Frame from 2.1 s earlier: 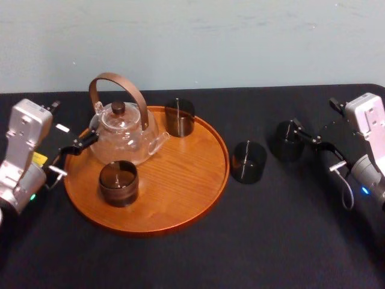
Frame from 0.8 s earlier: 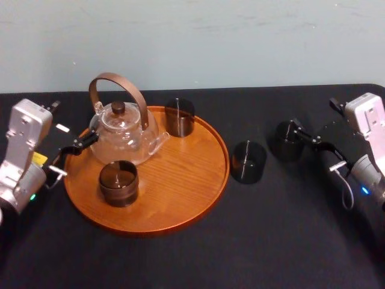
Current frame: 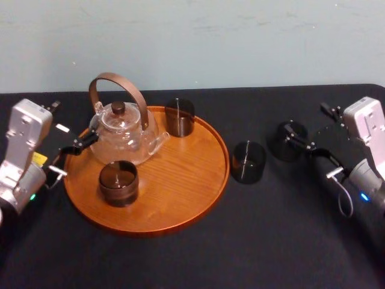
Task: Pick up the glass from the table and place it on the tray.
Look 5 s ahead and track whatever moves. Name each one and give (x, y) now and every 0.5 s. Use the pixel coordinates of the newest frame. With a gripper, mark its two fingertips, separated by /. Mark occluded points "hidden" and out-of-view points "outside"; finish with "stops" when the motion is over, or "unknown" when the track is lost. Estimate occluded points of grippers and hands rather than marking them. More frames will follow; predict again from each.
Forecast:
robot's right gripper: (288, 123)/(322, 104) (269, 143)/(302, 123) (246, 161)/(277, 141) (242, 166)/(272, 148) (241, 169)/(270, 151) (240, 166)/(269, 148) (237, 164)/(266, 147) (235, 163)/(264, 146) (233, 163)/(261, 146) stops

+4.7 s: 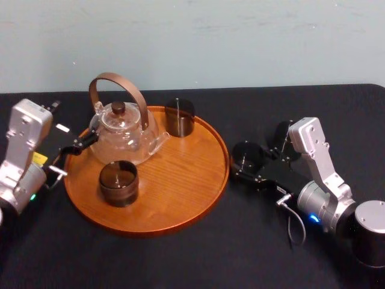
dark tinted glass: (247, 162) (247, 161) (231, 159) (214, 157) (195, 159) (177, 166) (166, 173) (160, 181) (159, 184) stops
robot's right gripper: (235, 162)/(260, 147) (235, 161)/(260, 146) (235, 154)/(261, 138) (212, 155)/(237, 136) (179, 164)/(204, 143) (163, 169)/(187, 148) (151, 177)/(174, 155) (146, 185)/(169, 162) (146, 189)/(169, 166) (146, 190)/(169, 167) (147, 186)/(173, 161)

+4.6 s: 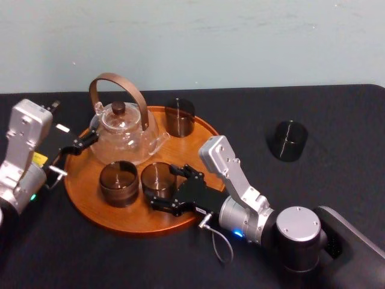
robot's right gripper: (146, 190)/(169, 168) (148, 184)/(174, 158) (151, 178)/(178, 152) (185, 172)/(214, 148) (237, 174)/(267, 154) (276, 158)/(307, 145) (293, 147)/(324, 137) (292, 140)/(322, 131) (283, 138)/(313, 129) (279, 136)/(308, 127) (274, 136)/(302, 127)

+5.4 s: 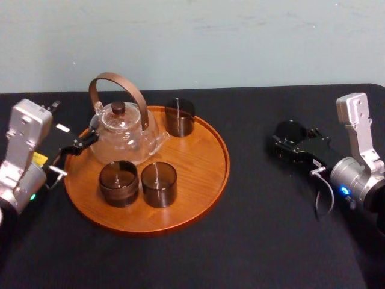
dark tinted glass: (289, 141) (288, 139) (263, 132) (237, 131) (212, 136) (203, 141) (200, 145) stops
robot's right gripper: (275, 135)/(302, 127) (275, 133)/(301, 125) (256, 127)/(281, 116) (219, 129)/(243, 114) (196, 135)/(219, 120) (186, 141)/(209, 125) (186, 144)/(208, 128) (185, 145)/(207, 129) (184, 145)/(208, 128) (187, 137)/(213, 119) (214, 125)/(242, 108)

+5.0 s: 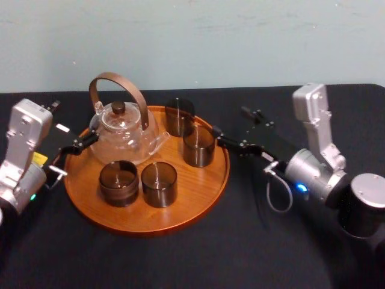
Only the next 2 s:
robot's right gripper: (214, 125)/(242, 108) (260, 113)/(290, 102) (273, 116)/(305, 107) stops

